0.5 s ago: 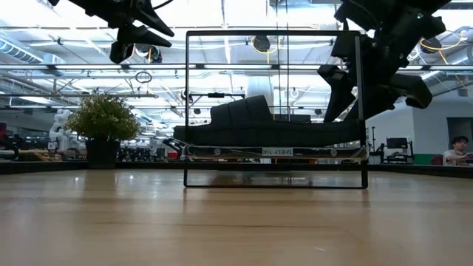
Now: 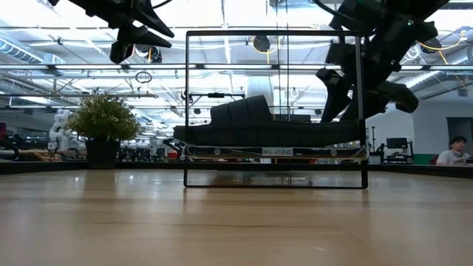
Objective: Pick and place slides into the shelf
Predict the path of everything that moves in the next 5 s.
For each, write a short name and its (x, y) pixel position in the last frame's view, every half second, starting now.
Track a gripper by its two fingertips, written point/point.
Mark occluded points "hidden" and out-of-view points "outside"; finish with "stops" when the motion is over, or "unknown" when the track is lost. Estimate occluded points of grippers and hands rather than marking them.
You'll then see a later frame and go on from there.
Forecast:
robot's left gripper: (172, 43)/(174, 35) (163, 57)/(166, 49) (164, 2)/outside outside (159, 26)/(152, 15) (119, 16)/(111, 6) (127, 42)/(122, 35) (124, 56)/(118, 50) (126, 67)/(120, 61) (125, 69)/(120, 64) (125, 71)/(120, 65)
robot's right gripper: (332, 131)/(321, 125) (339, 112)/(332, 107) (361, 60)/(358, 67) (403, 2)/(389, 22) (380, 24)/(369, 39) (406, 9)/(393, 25) (393, 36)/(380, 50) (392, 33)/(380, 47) (391, 42)/(378, 56) (384, 53)/(371, 66) (383, 60)/(370, 72)

